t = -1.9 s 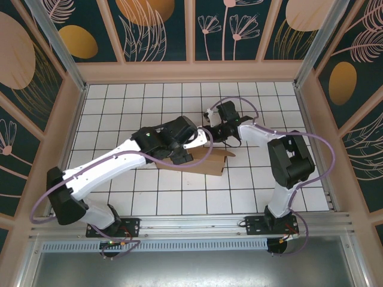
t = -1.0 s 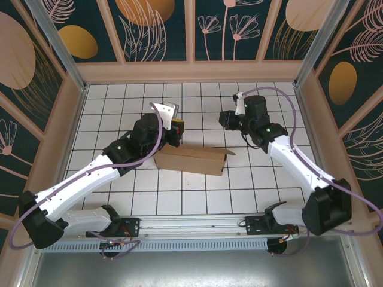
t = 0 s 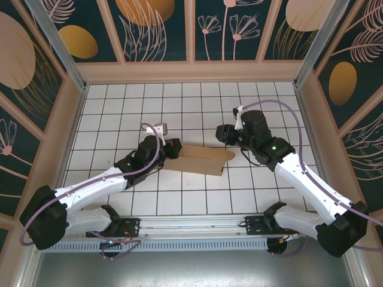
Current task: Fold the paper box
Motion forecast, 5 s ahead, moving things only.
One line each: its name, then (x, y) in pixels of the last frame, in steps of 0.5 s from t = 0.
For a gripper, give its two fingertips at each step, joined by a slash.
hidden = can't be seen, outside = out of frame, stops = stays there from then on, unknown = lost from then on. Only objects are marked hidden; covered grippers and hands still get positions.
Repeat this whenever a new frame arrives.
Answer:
brown cardboard box: (190, 159) (190, 159) (190, 159) (189, 158) (189, 158) (189, 158) (189, 157) (189, 157) (184, 155) (183, 152) (189, 151)
robot's left gripper: (180, 141)/(180, 141) (180, 140)/(180, 140) (179, 141)/(179, 141) (178, 140)/(179, 140) (179, 140)/(179, 140) (173, 137)/(173, 137) (147, 136)/(147, 136) (153, 139)/(153, 139) (140, 138)/(140, 138) (131, 135)/(132, 135) (136, 129)/(145, 128)
robot's right gripper: (217, 130)/(224, 131) (223, 139)/(231, 143) (219, 154)/(227, 158) (221, 147)/(230, 150) (199, 147)/(202, 147) (199, 151)/(202, 151) (199, 151)/(202, 151) (199, 150)/(202, 150) (196, 146)/(198, 146) (193, 143)/(196, 141) (200, 140)/(204, 138)

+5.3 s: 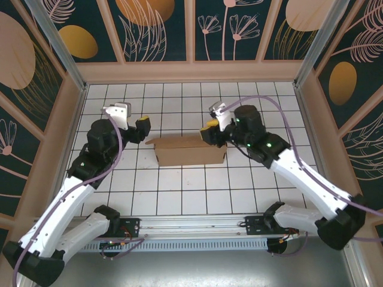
robot's left gripper: (129, 114)/(146, 117) (134, 120)/(148, 132) (145, 139)/(152, 151) (147, 140)/(151, 147) (149, 141)/(150, 143) (150, 140)/(150, 141) (151, 140)/(151, 140) (152, 140)/(152, 140) (152, 139)/(152, 140) (155, 139)/(155, 139) (157, 135)/(157, 135)
robot's right gripper: (201, 130)/(207, 125) (220, 135)/(227, 125) (225, 139)/(230, 128) (229, 138)/(234, 130) (231, 136)/(235, 129) (230, 141)/(235, 132) (230, 141)/(234, 133) (230, 141)/(233, 135) (231, 140)/(232, 139) (230, 138)/(230, 138) (230, 130)/(230, 130)

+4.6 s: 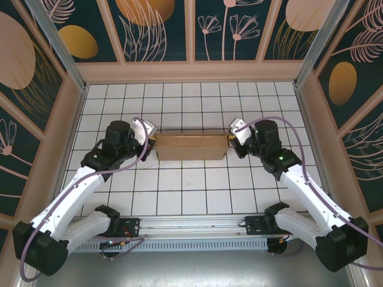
robot's right gripper: (230, 136)/(230, 136) (230, 130)/(230, 130) (227, 129)/(227, 129) (227, 129)/(227, 129) (227, 134)/(227, 134) (227, 134)/(227, 134) (227, 134)/(227, 134) (226, 134)/(226, 134) (226, 134)/(226, 134) (226, 137)/(226, 137) (228, 141)/(228, 141)

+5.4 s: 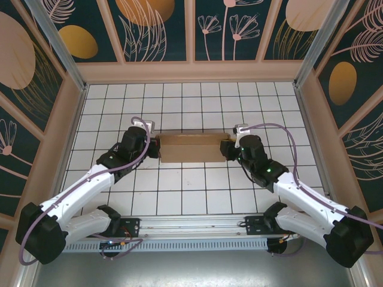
robot's left gripper: (158, 141)/(158, 141) (160, 140)/(160, 140) (160, 140)/(160, 140) (159, 142)/(165, 143) (163, 147)/(169, 148) (159, 151)/(167, 152) (158, 146)/(168, 148) (150, 143)/(162, 143) (153, 147)/(162, 146) (156, 143)/(161, 142) (157, 148)/(160, 148)
robot's right gripper: (223, 141)/(229, 141) (224, 134)/(234, 134) (226, 129)/(232, 130) (226, 133)/(231, 134) (227, 132)/(233, 133) (225, 132)/(232, 134) (225, 132)/(231, 133) (225, 132)/(231, 134) (225, 134)/(231, 136) (226, 135)/(230, 137) (225, 149)/(230, 150)

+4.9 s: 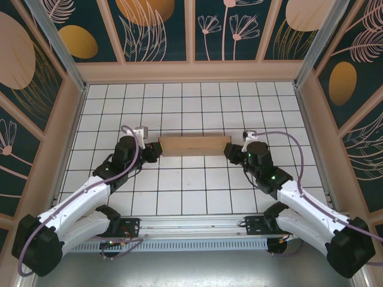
brown cardboard box: (194, 146) (193, 152) (191, 152) (191, 140) (192, 132) stops
robot's left gripper: (158, 145)/(161, 145) (154, 157)/(160, 156) (155, 156)/(163, 154) (163, 140)/(169, 139) (158, 132)/(170, 130) (116, 104)/(140, 100) (100, 142)/(122, 136) (97, 134)/(118, 128) (101, 131)/(123, 127) stops
robot's right gripper: (226, 145)/(231, 146) (225, 162)/(232, 163) (226, 160)/(232, 161) (226, 143)/(230, 144) (222, 133)/(231, 136) (237, 102)/(258, 105) (256, 134)/(278, 135) (256, 137)/(276, 139) (258, 127)/(278, 129) stops

